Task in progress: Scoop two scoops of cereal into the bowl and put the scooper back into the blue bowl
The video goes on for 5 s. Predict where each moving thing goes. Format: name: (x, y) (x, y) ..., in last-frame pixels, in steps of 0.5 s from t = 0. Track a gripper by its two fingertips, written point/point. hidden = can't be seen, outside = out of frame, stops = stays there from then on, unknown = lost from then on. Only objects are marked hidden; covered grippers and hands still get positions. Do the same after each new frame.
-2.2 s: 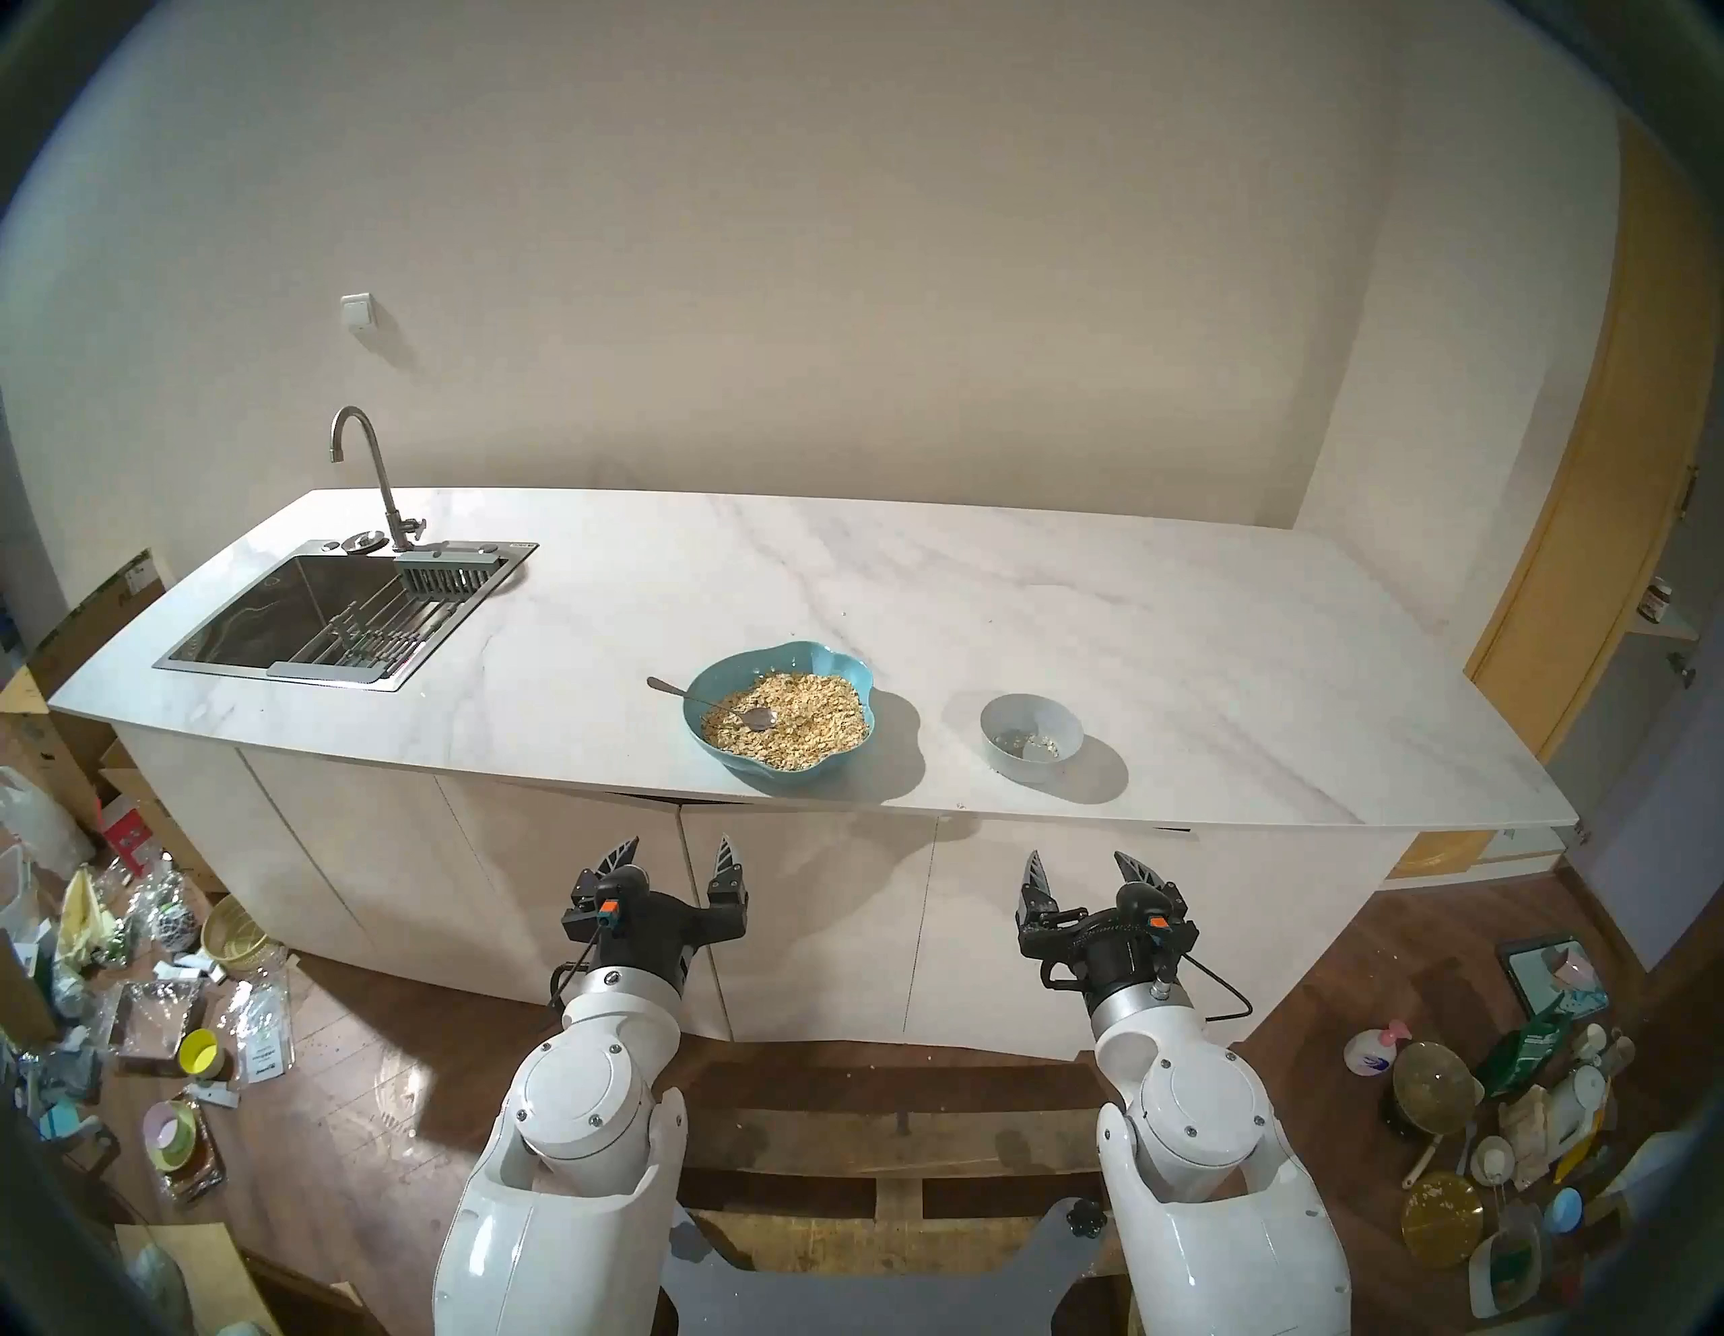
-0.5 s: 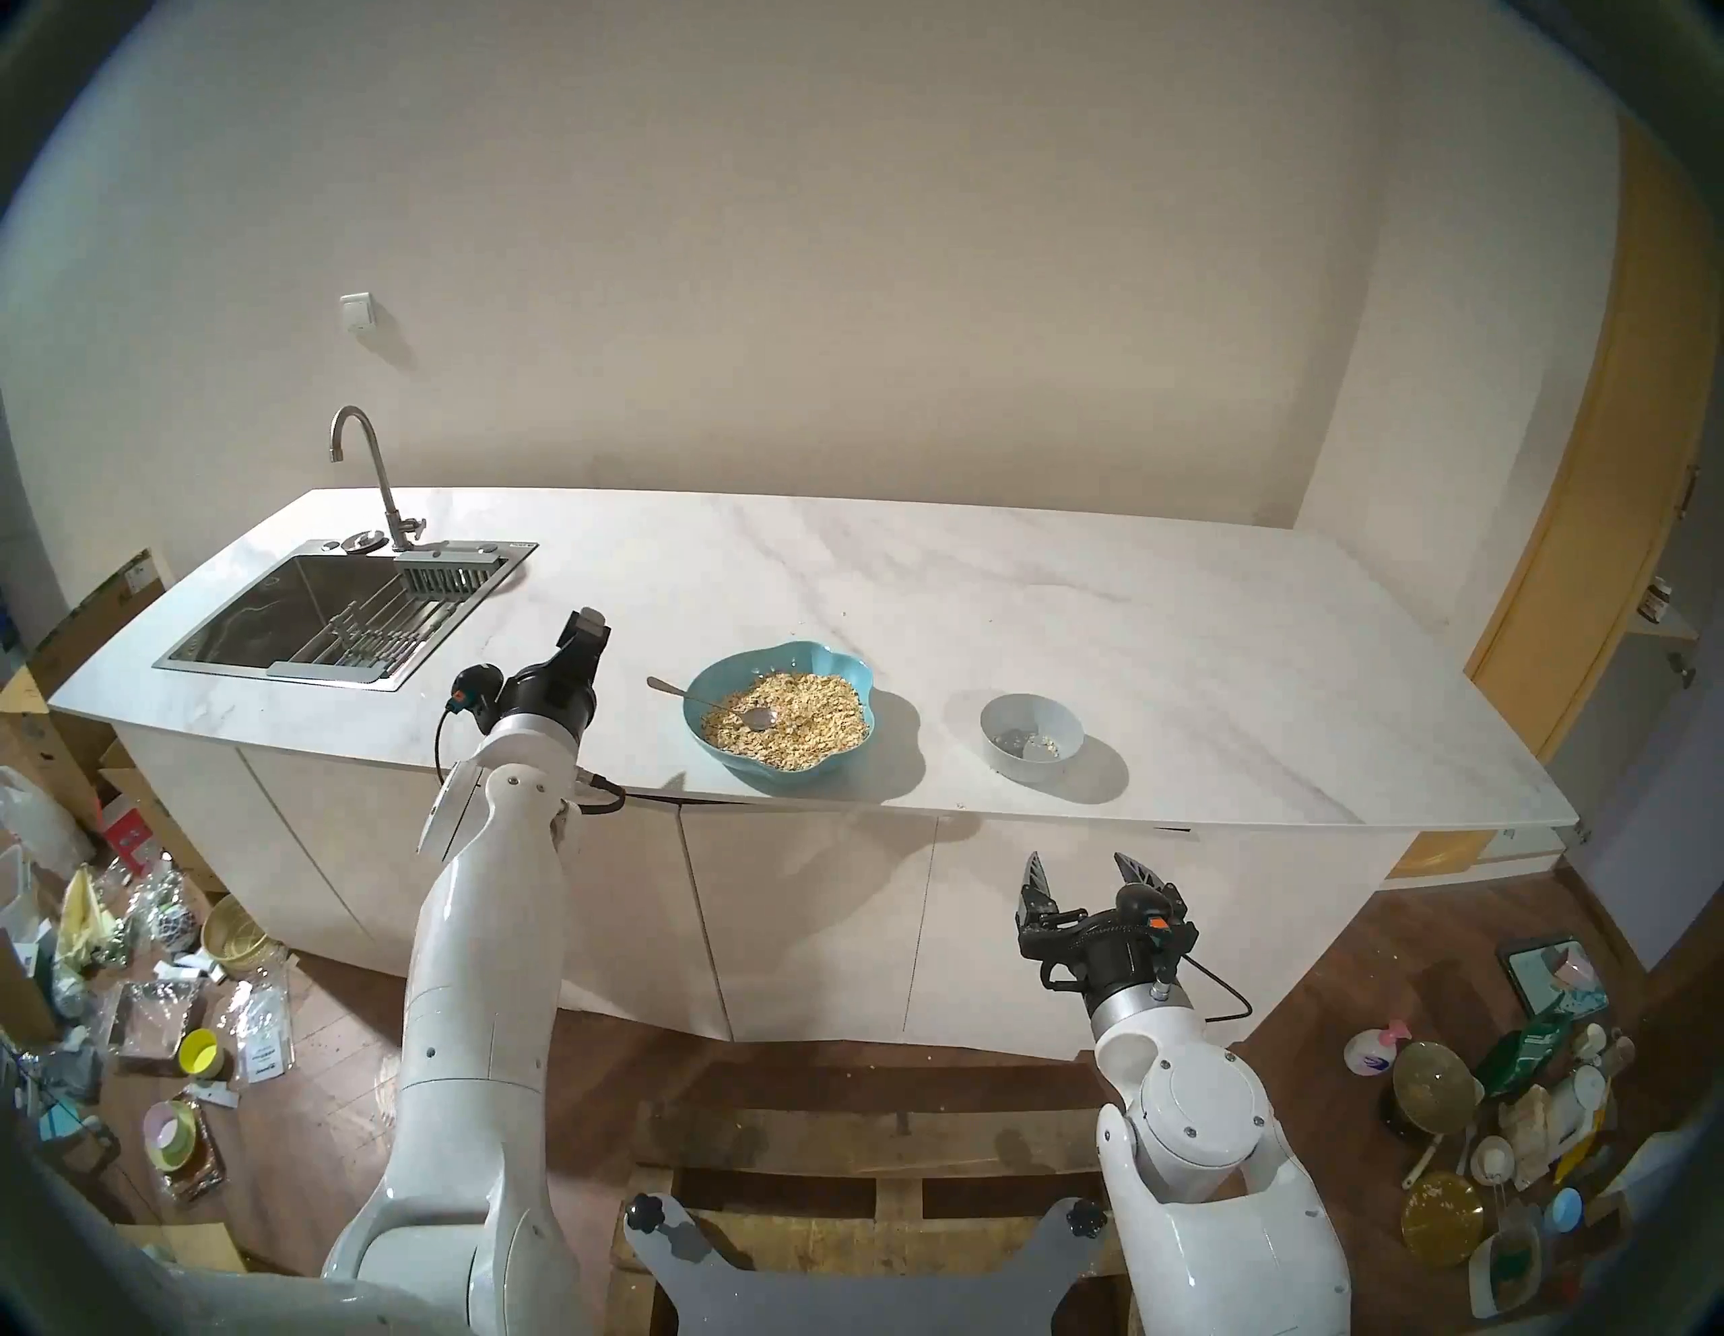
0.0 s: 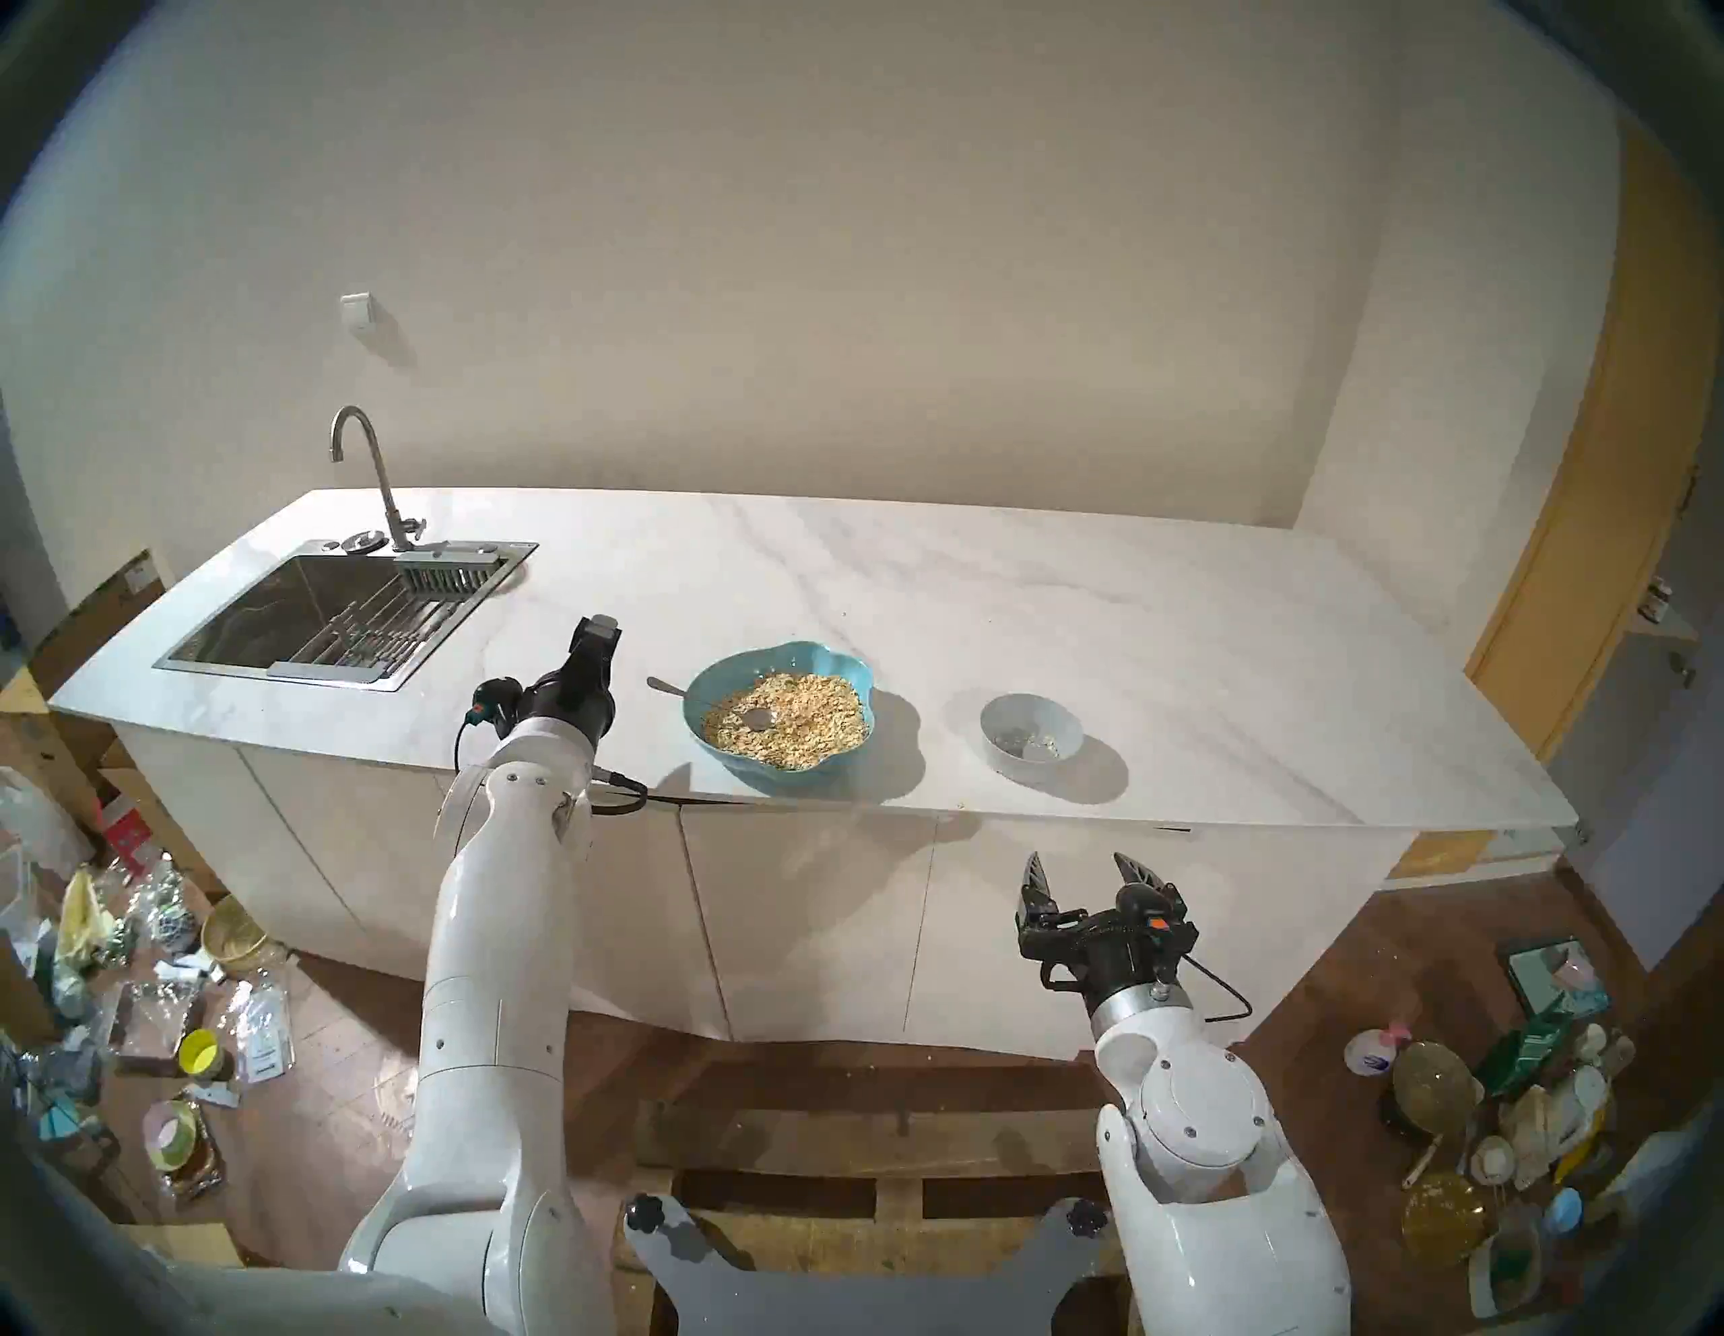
metal spoon: (714, 703) (714, 703) (714, 703) (714, 703) (714, 703) (714, 703) (716, 700) (719, 695) (717, 677) (714, 660) (728, 670)
robot's left gripper: (582, 682)/(601, 624) (598, 693)/(614, 634) (620, 692)/(637, 634) (634, 698)/(650, 641) (658, 703)/(676, 648) (665, 690)/(685, 635) (658, 684)/(674, 645) (662, 673)/(663, 671) (689, 648)/(691, 646) (668, 612)/(670, 610) (684, 626)/(686, 624)

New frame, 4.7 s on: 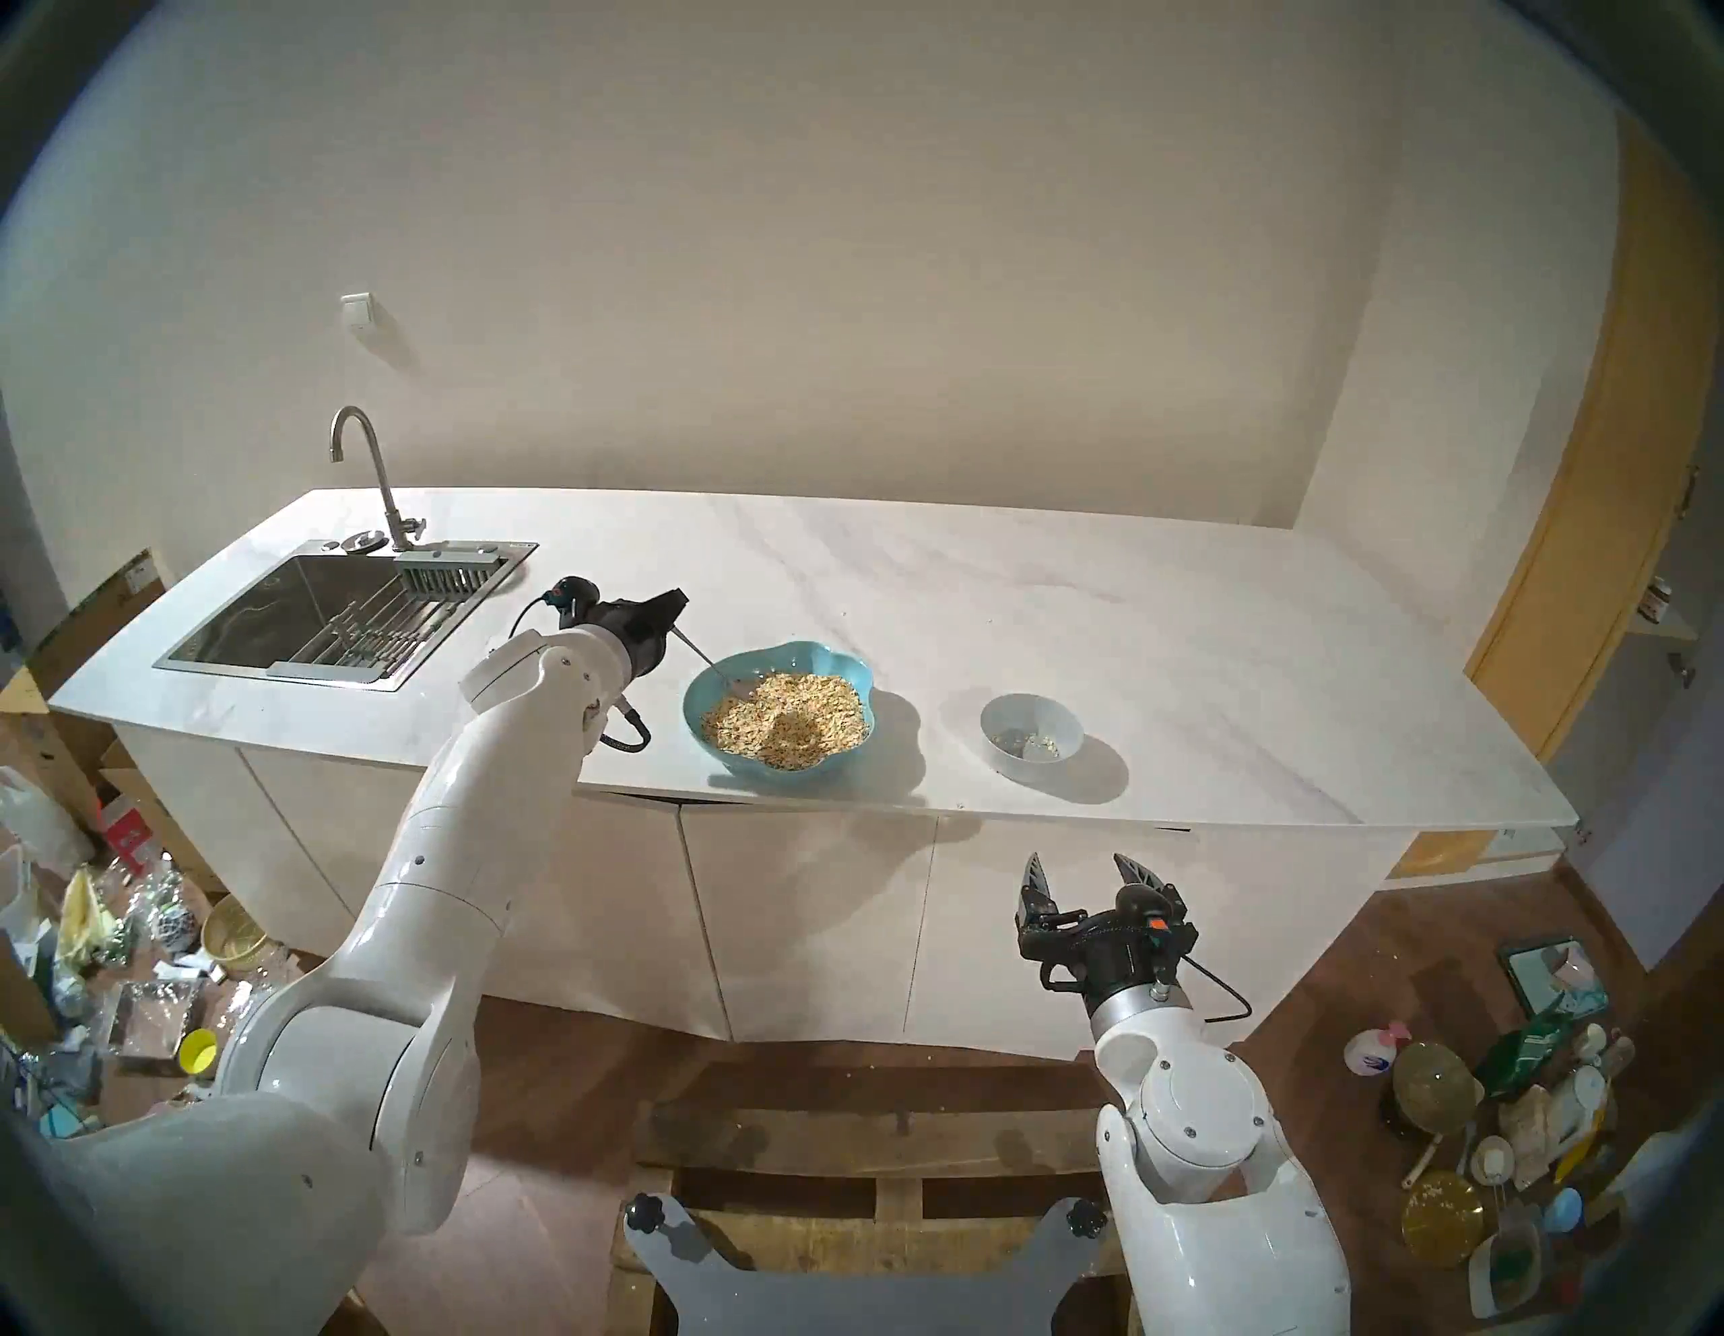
metal spoon: (711, 660) (740, 677) (761, 688) (774, 694) (790, 702) (805, 708) (797, 708) (784, 704) (792, 694) (807, 680) (822, 665)
robot's left gripper: (664, 610)/(666, 609) (709, 637)/(711, 636) (720, 644)/(721, 643) (728, 653)/(730, 652) (747, 660)/(749, 659) (762, 677)/(764, 675) (751, 683)/(753, 681) (741, 680)/(743, 678) (748, 670)/(749, 668) (751, 644)/(752, 642) (775, 631)/(777, 629)

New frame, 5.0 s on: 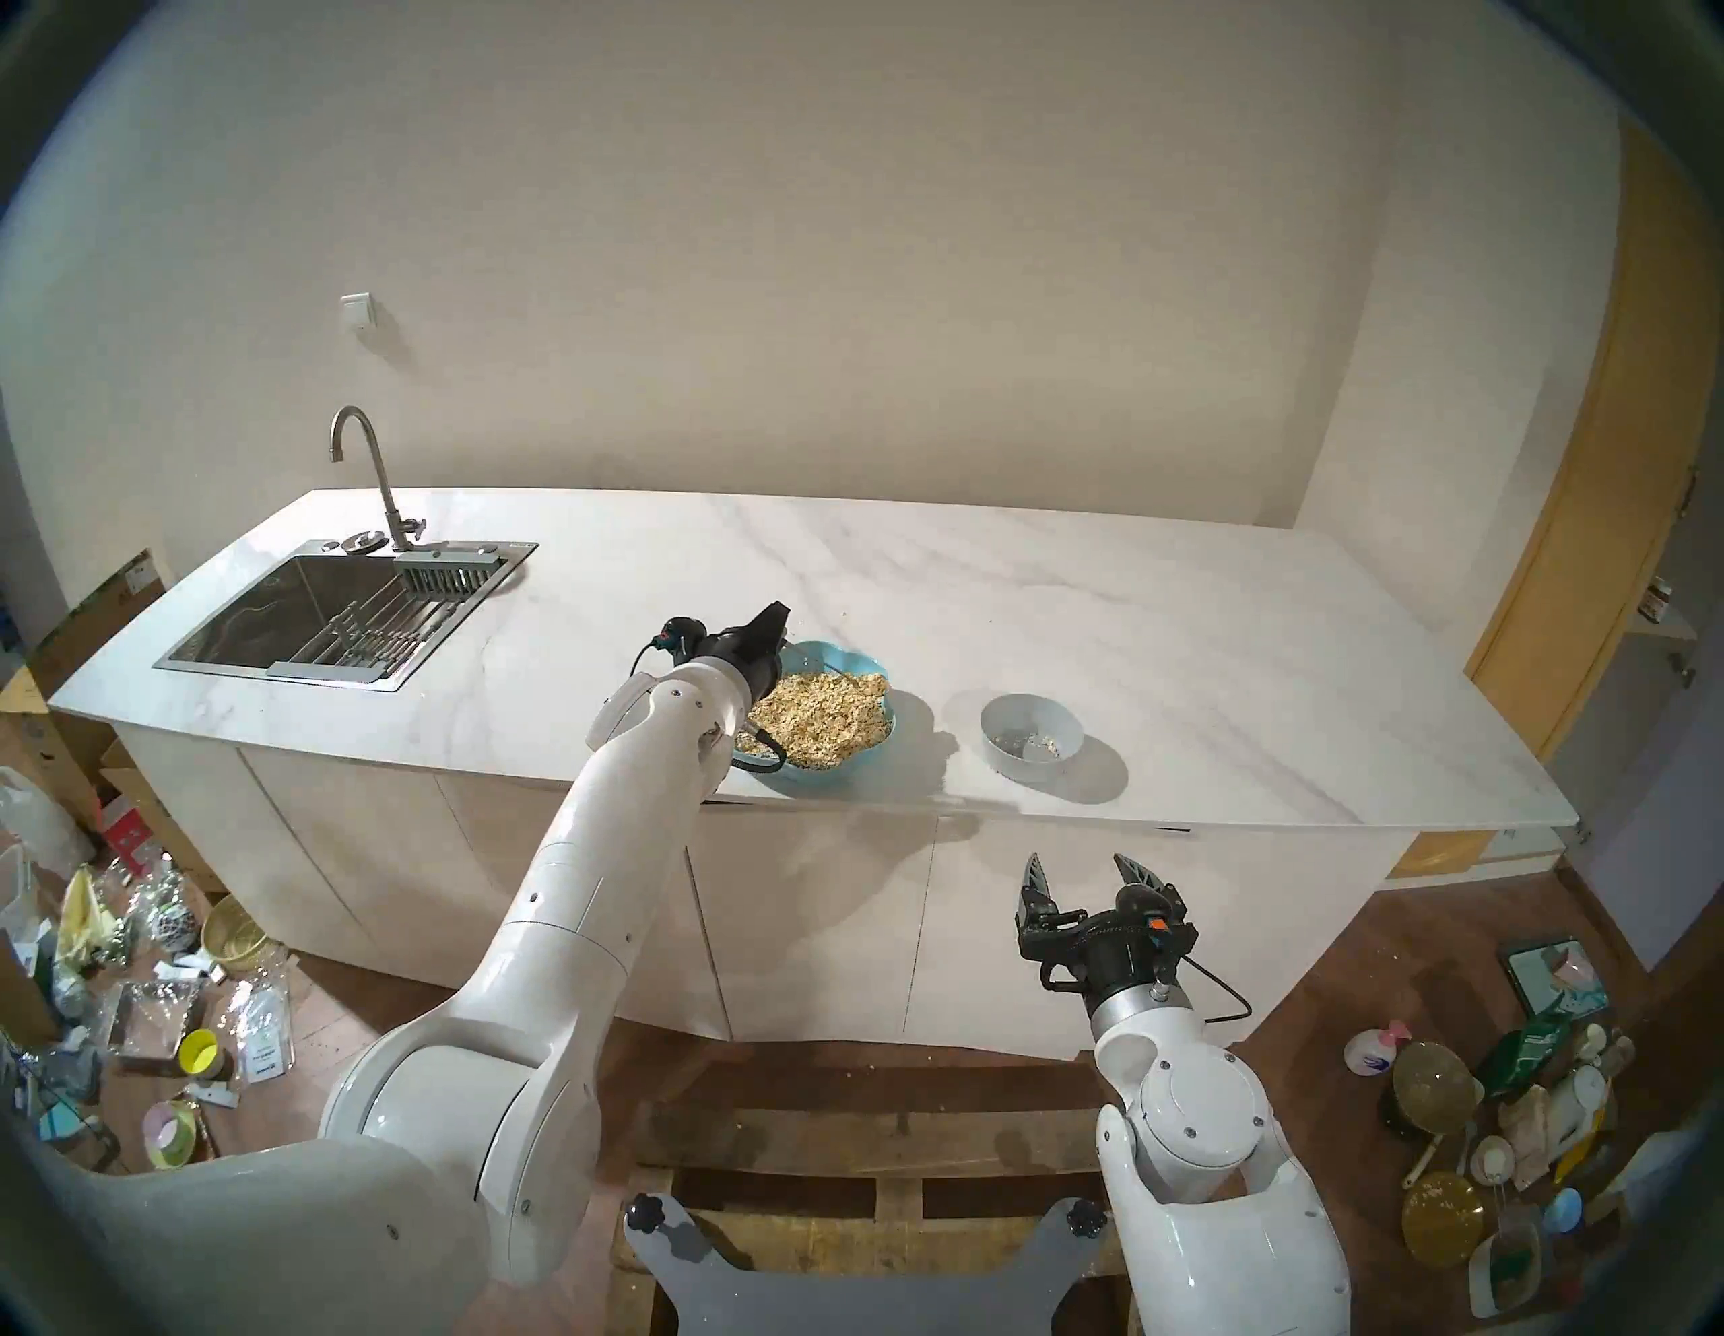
metal spoon: (822, 665) (873, 653) (922, 646) (966, 655) (986, 666) (983, 667) (1002, 670) (1012, 669) (998, 655) (979, 634) (933, 611)
robot's left gripper: (775, 631)/(777, 629) (812, 613)/(814, 611) (873, 605)/(874, 603) (925, 612)/(926, 610) (955, 611)/(957, 609) (946, 609)/(949, 607) (979, 608)/(981, 607) (1003, 601)/(1006, 601) (993, 593)/(995, 593) (949, 575)/(952, 574) (887, 539)/(889, 537)

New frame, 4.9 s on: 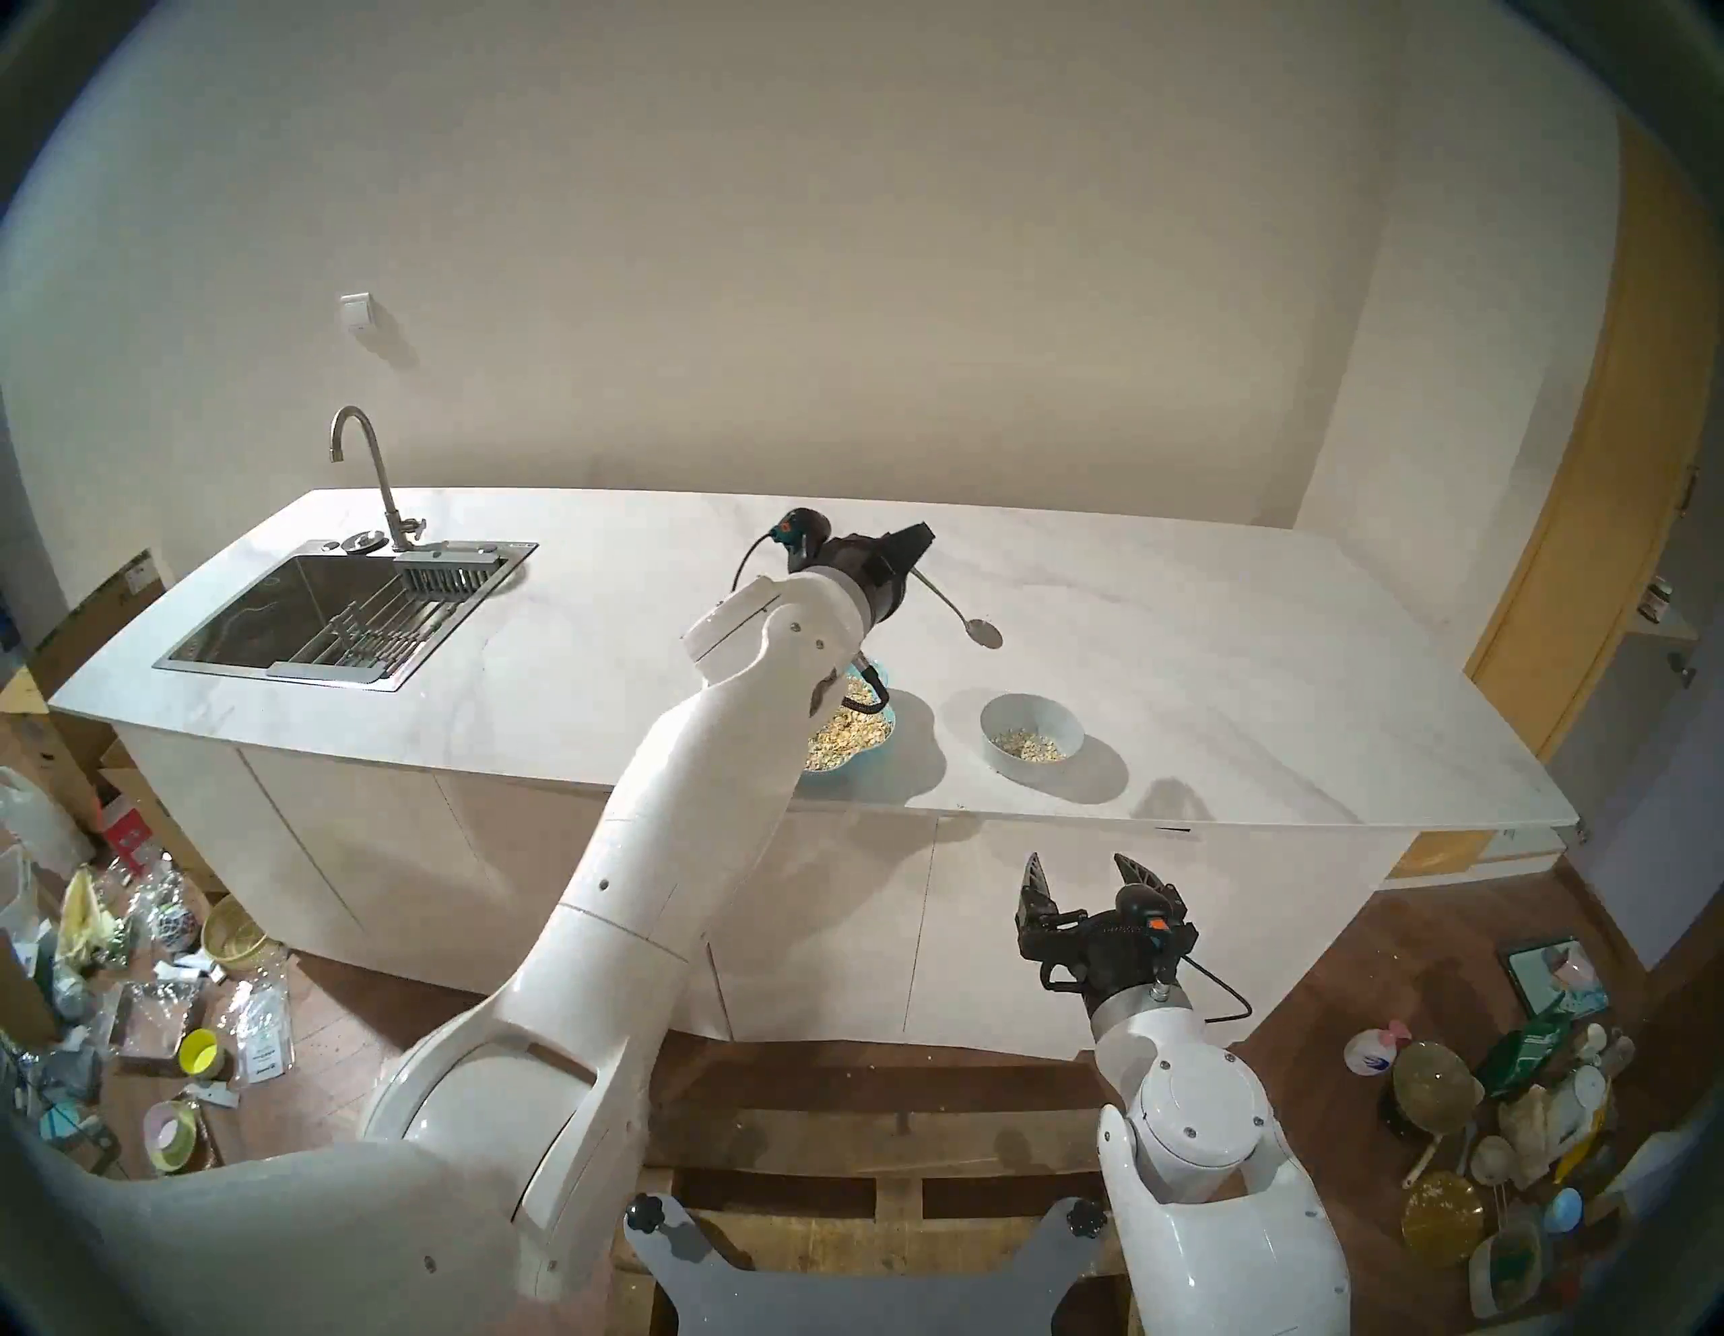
metal spoon: (954, 606) (849, 630) (765, 641) (735, 681) (735, 698) (735, 715) (763, 722) (789, 725) (781, 725) (770, 716) (776, 700)
robot's left gripper: (903, 544)/(906, 543) (804, 570)/(806, 568) (711, 580)/(713, 579) (679, 624)/(681, 622) (640, 644)/(642, 642) (654, 662)/(656, 660) (712, 670)/(715, 669) (744, 676)/(746, 675) (726, 690)/(727, 688) stops

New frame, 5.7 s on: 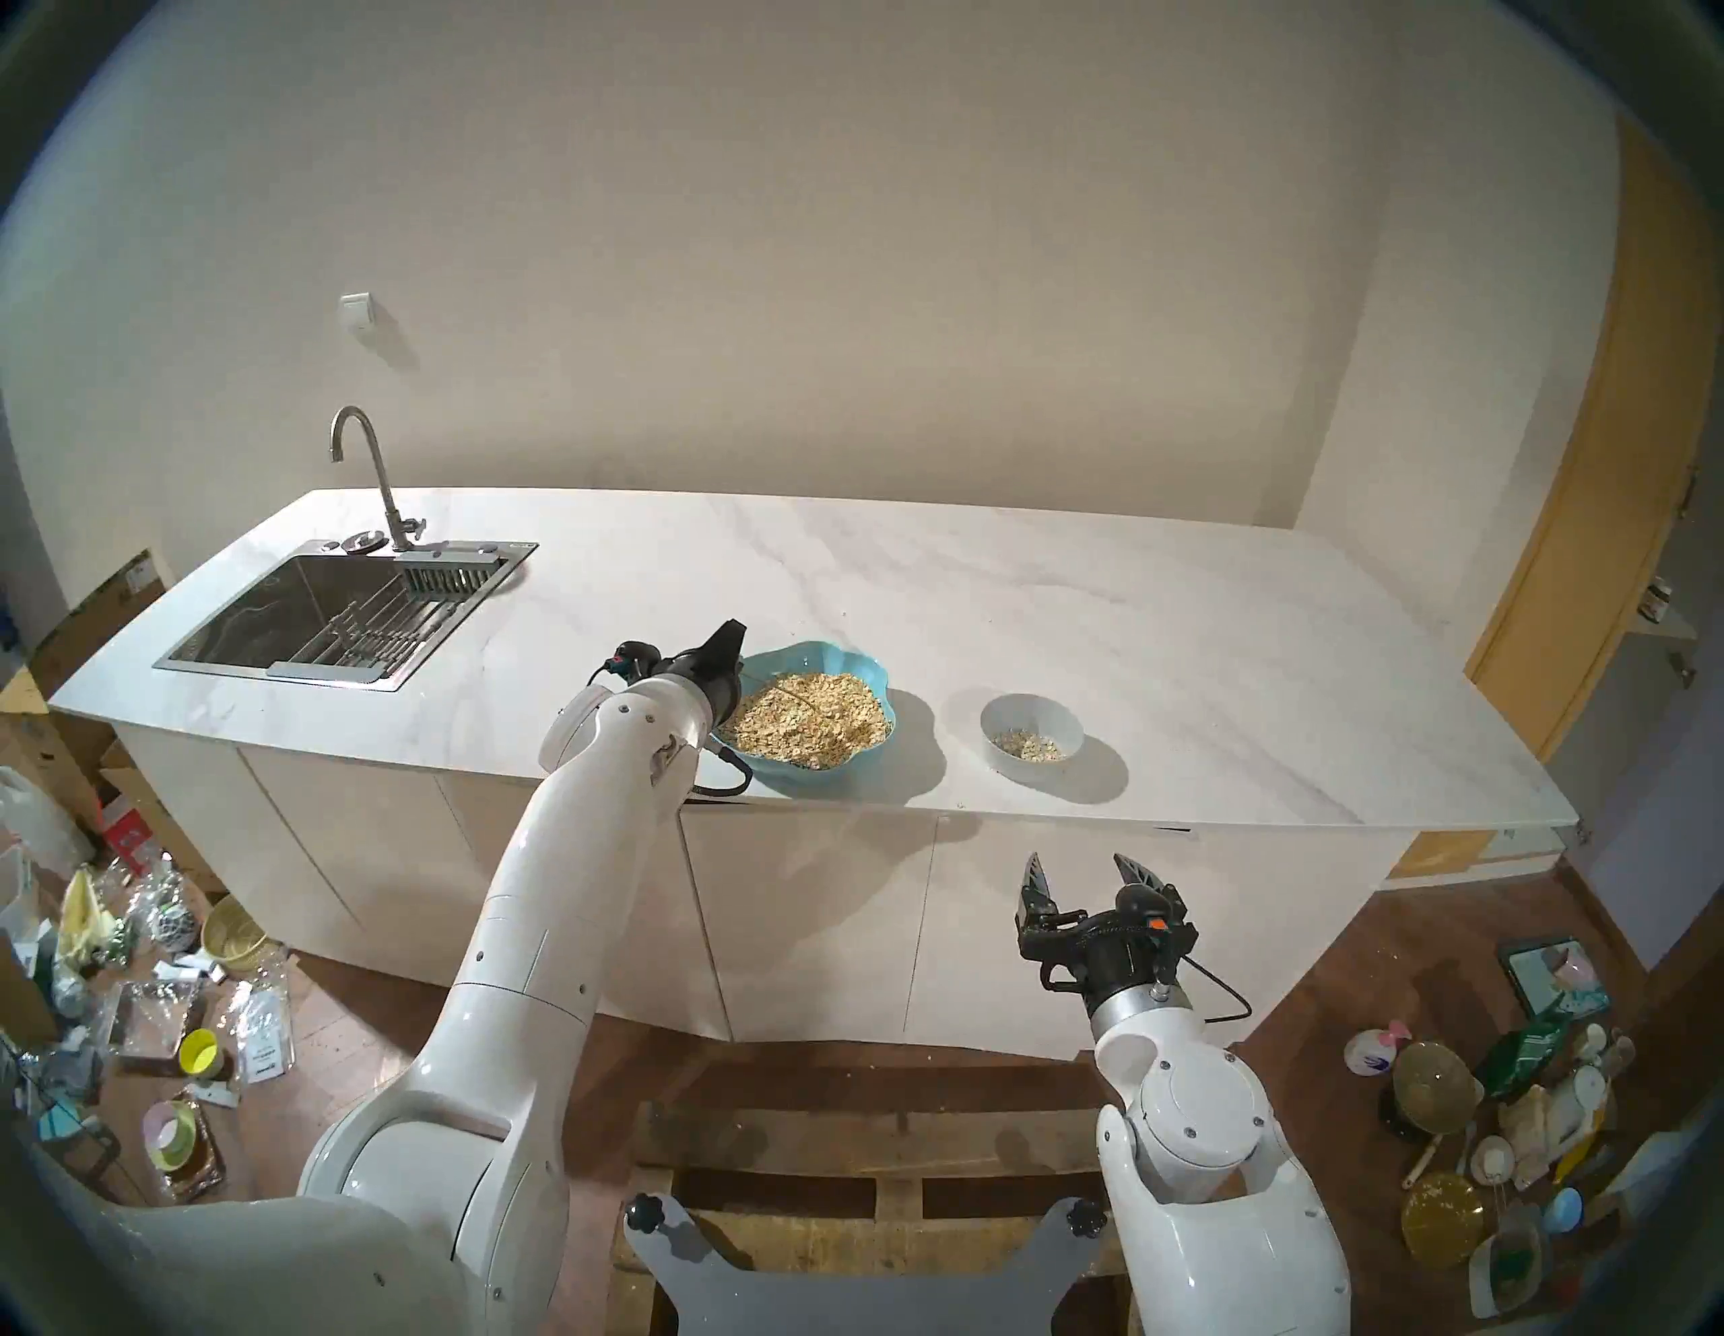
metal spoon: (784, 679) (807, 665) (836, 656) (873, 650) (921, 652) (973, 657) (999, 681) (990, 675) (980, 668) (992, 658) (983, 639)
robot's left gripper: (728, 662)/(730, 660) (748, 643)/(749, 641) (777, 628)/(778, 626) (819, 615)/(820, 612) (866, 610)/(868, 608) (919, 612)/(921, 610) (965, 628)/(967, 627) (947, 619)/(949, 618) (955, 595)/(957, 594) (980, 583)/(983, 582) (948, 574)/(951, 572)

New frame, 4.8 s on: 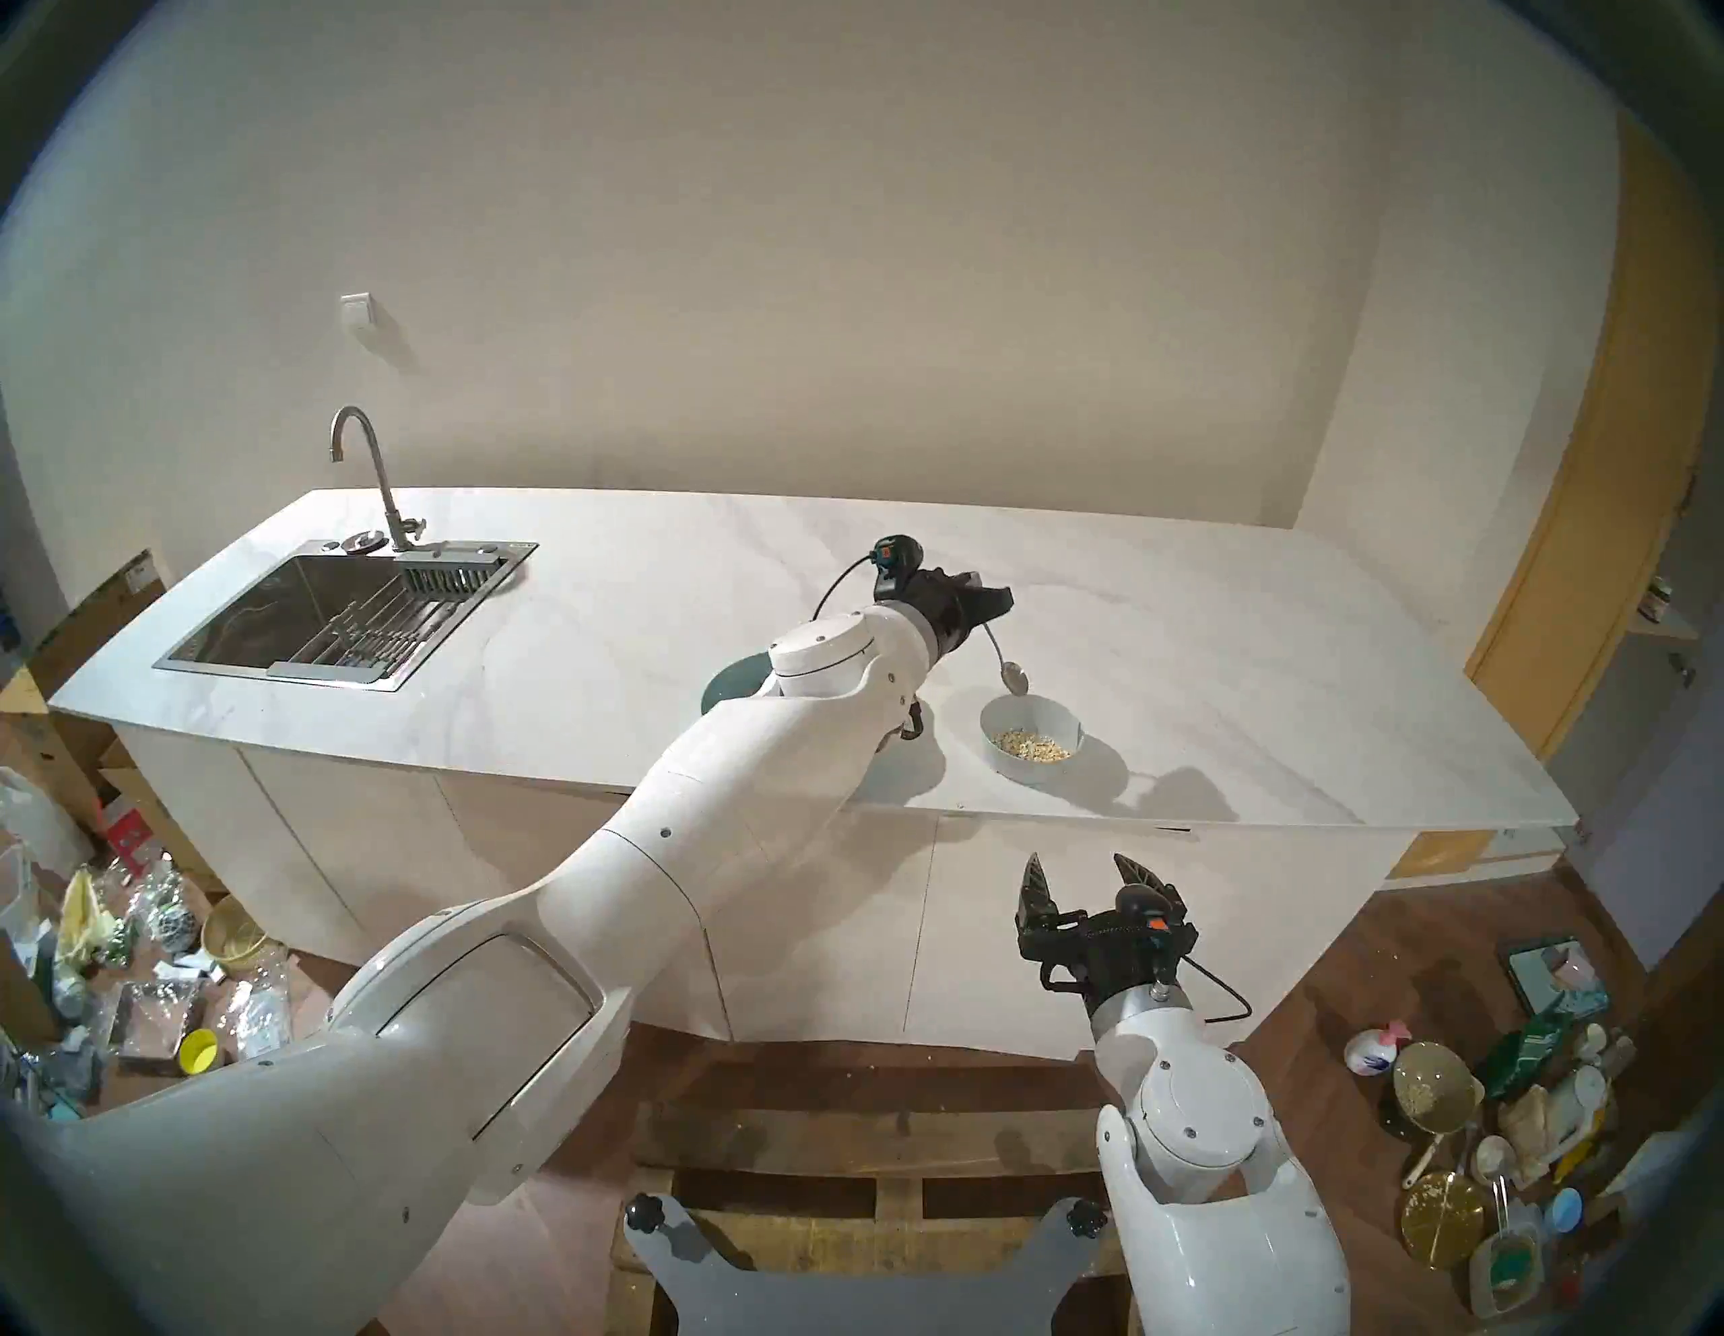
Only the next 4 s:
metal spoon: (999, 652) (927, 633) (818, 641) (764, 657) (760, 671) (757, 684) hidden hidden hidden
robot's left gripper: (977, 574)/(980, 574) (884, 573)/(885, 570) (751, 608)/(753, 606) (699, 617)/(701, 615) (694, 639)/(696, 637) (702, 638)/(706, 634) (682, 643)/(738, 604) (748, 583)/(831, 573) (732, 595)/(813, 584)

